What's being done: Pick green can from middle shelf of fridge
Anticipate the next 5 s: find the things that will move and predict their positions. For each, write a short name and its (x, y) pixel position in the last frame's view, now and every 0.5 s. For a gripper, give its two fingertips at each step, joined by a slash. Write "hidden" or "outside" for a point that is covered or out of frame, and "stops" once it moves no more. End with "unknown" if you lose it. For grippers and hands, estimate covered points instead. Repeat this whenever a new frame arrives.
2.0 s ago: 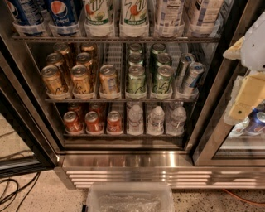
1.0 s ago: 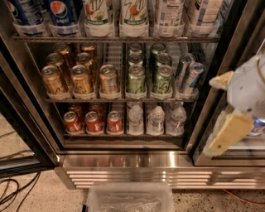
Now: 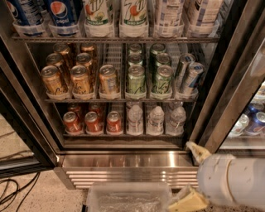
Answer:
robot gripper: (165, 209)/(187, 144) (155, 210)/(183, 151) (150, 202)/(184, 148) (148, 189)/(186, 141) (146, 177)/(188, 134) (129, 169)/(170, 124) (117, 166)/(156, 117) (111, 163)/(155, 115) (112, 161)/(157, 114) (108, 157)/(156, 113) (96, 153)/(151, 111)

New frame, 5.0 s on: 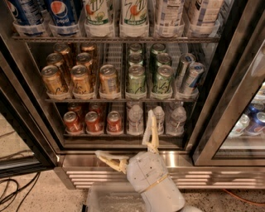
robot gripper: (96, 153)/(151, 111) (106, 149)/(161, 115) (116, 146)/(172, 120) (123, 142)/(180, 123) (122, 136)/(181, 125) (122, 127)/(179, 120) (123, 121)/(180, 117) (128, 113)/(180, 110) (134, 106)/(179, 102) (136, 102)/(179, 98) (137, 99)/(179, 94)

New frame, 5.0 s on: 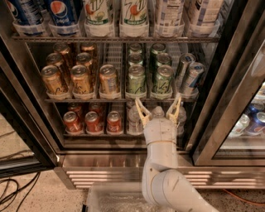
robot gripper: (137, 99)/(179, 94) (141, 94)/(179, 90) (146, 89)/(179, 87) (148, 86)/(179, 84) (151, 83)/(178, 82) (151, 79)/(183, 78) (150, 77)/(183, 75) (151, 75)/(177, 74) (151, 76)/(177, 75) (149, 77)/(175, 75) (143, 76)/(169, 71)

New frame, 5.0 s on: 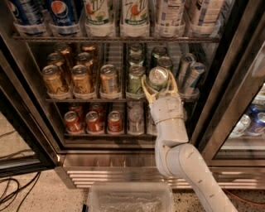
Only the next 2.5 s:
green soda can: (158, 81) (150, 83) (142, 86) (132, 105) (125, 123) (119, 137)
green soda can: (163, 72) (163, 76) (163, 80) stops
green soda can: (158, 61) (159, 64) (159, 68) stops
robot gripper: (143, 76)/(169, 71) (135, 82)/(161, 73) (128, 87)/(153, 74) (116, 109)/(141, 92) (107, 128)/(131, 108) (100, 144)/(124, 118)

